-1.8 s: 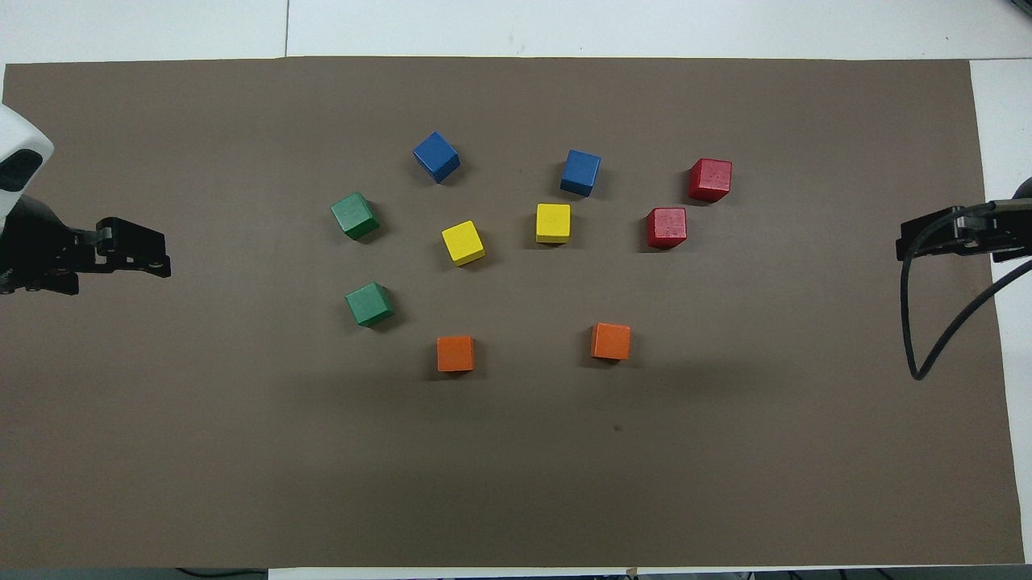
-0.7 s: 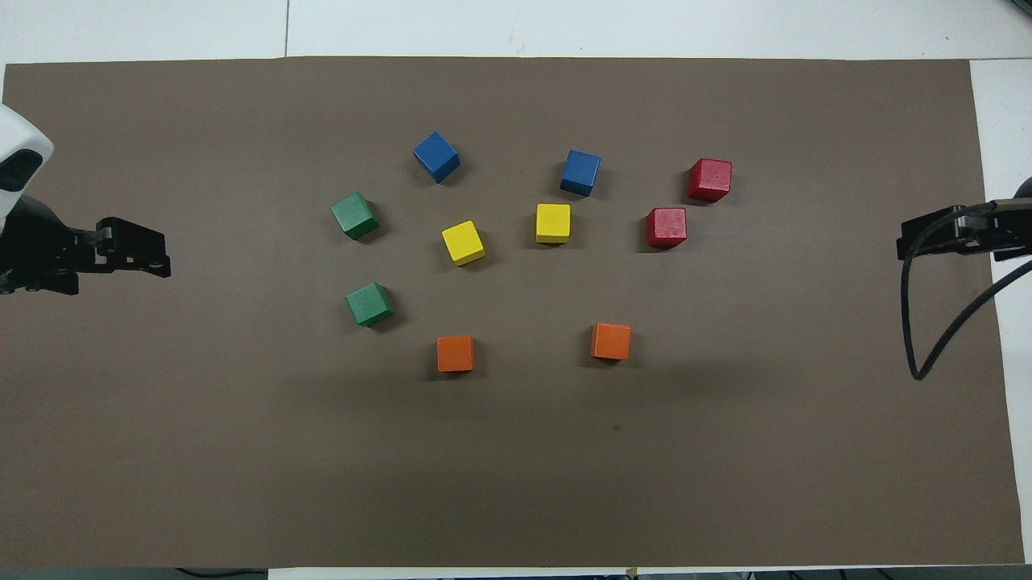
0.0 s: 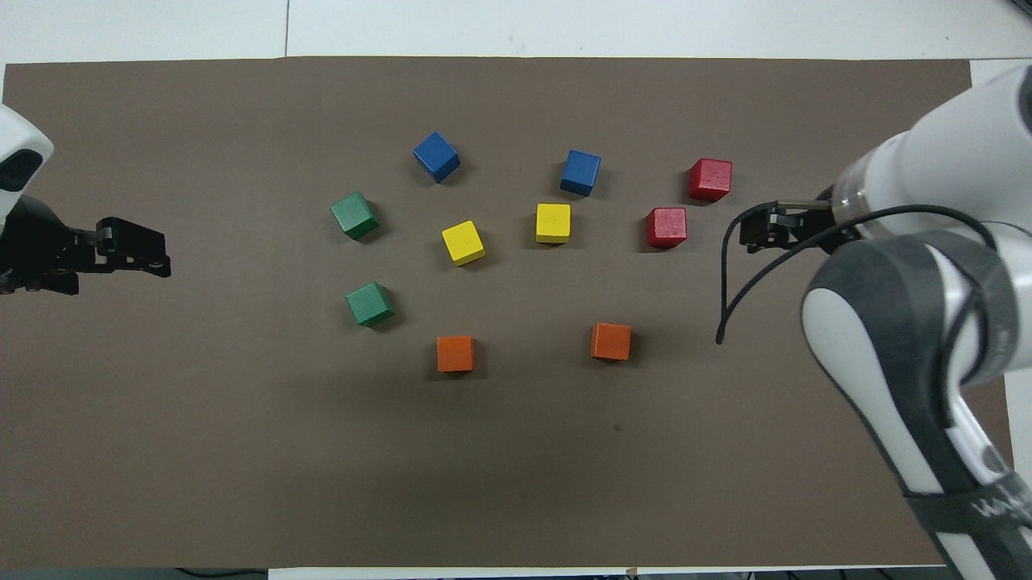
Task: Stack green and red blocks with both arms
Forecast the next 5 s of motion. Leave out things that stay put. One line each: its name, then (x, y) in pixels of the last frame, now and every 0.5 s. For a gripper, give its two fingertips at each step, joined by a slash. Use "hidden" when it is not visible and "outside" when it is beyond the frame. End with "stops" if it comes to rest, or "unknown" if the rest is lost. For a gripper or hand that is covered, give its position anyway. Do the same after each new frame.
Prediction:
red block: (666, 227) (666, 227) (666, 227) (666, 227) (666, 227) (666, 227) (666, 227) (666, 227) (835, 216) (856, 224) (846, 230)
robot's left gripper: (159, 266)/(72, 283) (159, 266)/(72, 283) (159, 266)/(72, 283) (159, 266)/(72, 283) (159, 266)/(72, 283) (159, 266)/(72, 283) (159, 266)/(72, 283) (159, 266)/(72, 283) (159, 266)/(72, 283) (164, 266)/(77, 283) (242, 257)/(162, 275)
robot's right gripper: (829, 252)/(753, 244) (758, 241)/(694, 229) (722, 235)/(663, 226) (706, 233)/(649, 225) (702, 226)/(645, 219) (697, 223)/(642, 217) (686, 224)/(648, 220) (694, 224)/(662, 222) (819, 207)/(780, 208) (899, 212)/(862, 215) (856, 224)/(822, 225)

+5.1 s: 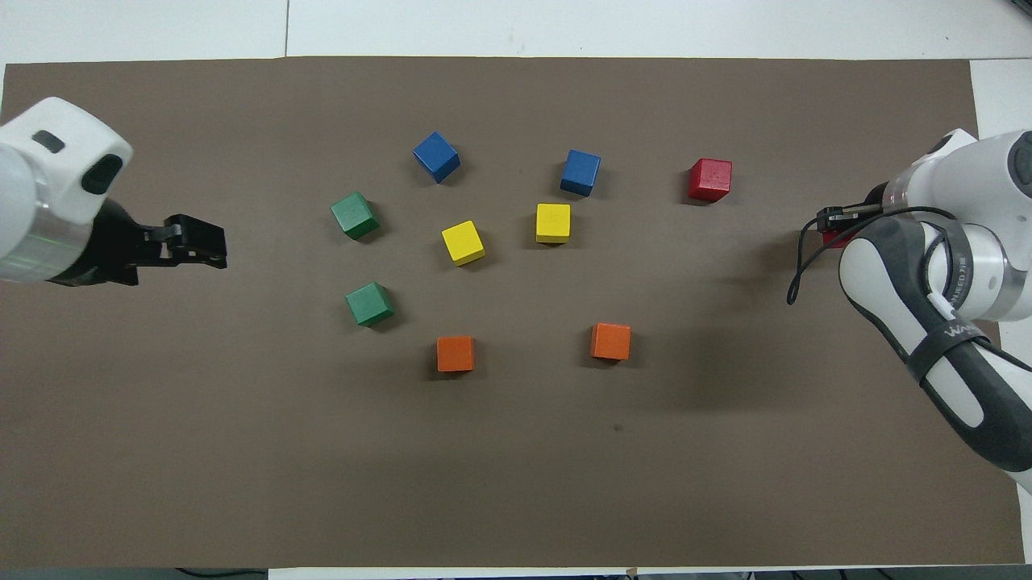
green block: (369, 304) (369, 304) (369, 304) (370, 305) (347, 298) (260, 268) (206, 249) (212, 249) (214, 248) hidden hidden
robot's left gripper: (281, 259)/(205, 278) (386, 277)/(328, 301) (388, 288)/(334, 310) (394, 289)/(343, 312) (375, 298)/(344, 308) (222, 252)/(186, 252) (225, 245)/(192, 247) (233, 241)/(178, 242) (286, 175)/(226, 193) (359, 177)/(305, 199) (365, 187)/(315, 211)
robot's right gripper: (850, 223)/(817, 223) (839, 219)/(807, 216) (853, 218)/(798, 212) (850, 187)/(786, 175) (761, 185)/(703, 170) (744, 172)/(688, 158) (734, 177)/(680, 164) (719, 182)/(686, 174) (741, 182)/(709, 178) (849, 196)/(812, 198) (859, 210)/(824, 213)

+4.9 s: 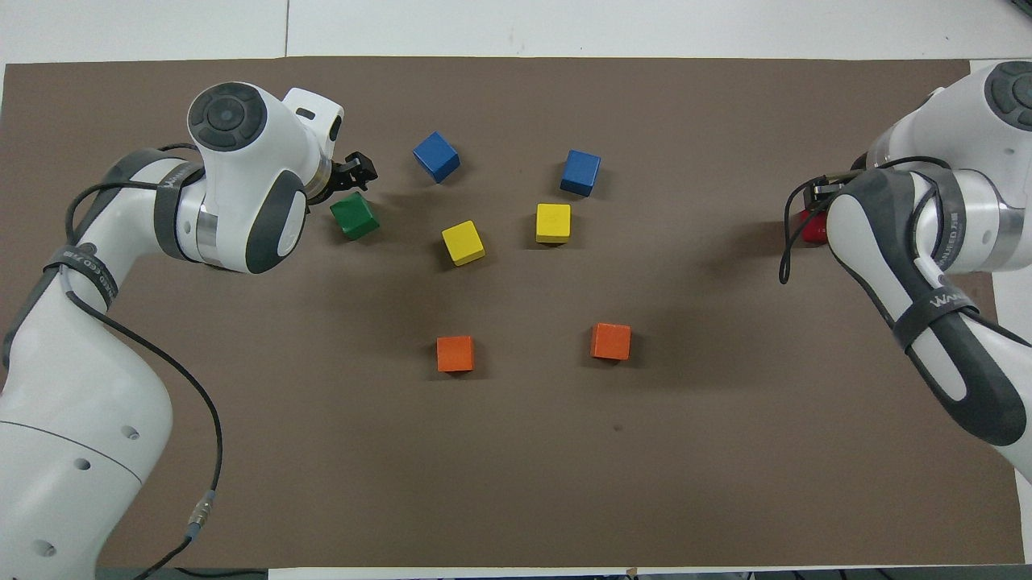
green block: (355, 216) (355, 216) (347, 218) (214, 225) (185, 233) (190, 235) stops
robot's left gripper: (363, 186)/(313, 210) (378, 197)/(329, 222) (366, 206)/(338, 220) (228, 216)/(191, 216) (206, 232)/(172, 228) (210, 233)/(177, 229) (213, 236)/(180, 233) (211, 233)/(178, 230) (213, 233)/(178, 230) (203, 239)/(143, 233) (136, 246)/(60, 242)
robot's right gripper: (858, 212)/(822, 215) (855, 207)/(820, 209) (851, 209)/(816, 210) (851, 209)/(816, 210) (869, 210)/(809, 213) (895, 200)/(829, 203) (950, 218)/(870, 221) (986, 276)/(898, 281) (990, 279)/(902, 283) (997, 277)/(908, 280) (998, 265)/(909, 268)

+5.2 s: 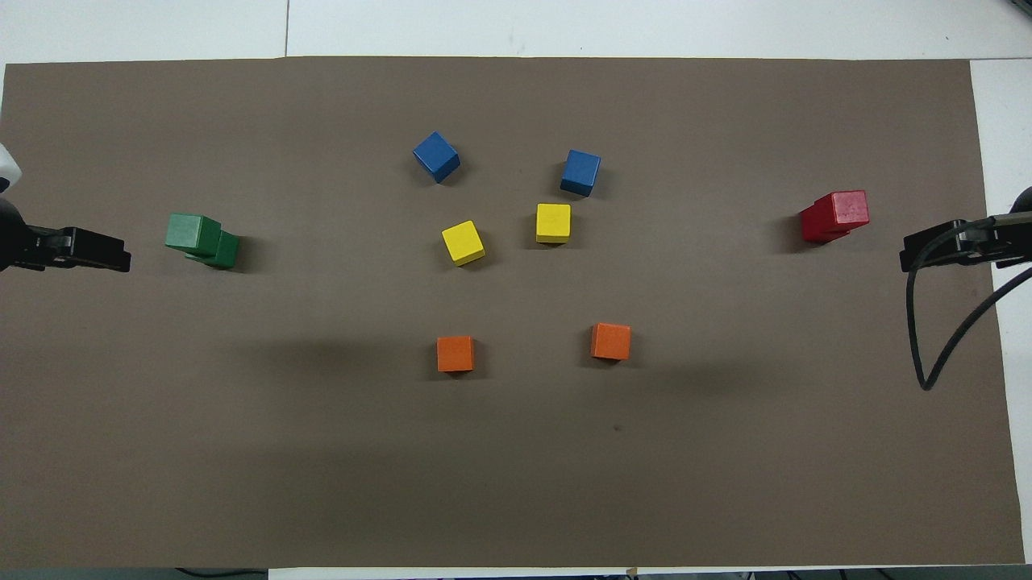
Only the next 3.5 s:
robot's left gripper: (118, 260)/(38, 260) (114, 256)/(32, 263) (128, 265)/(45, 271) (134, 263)/(51, 269) stops

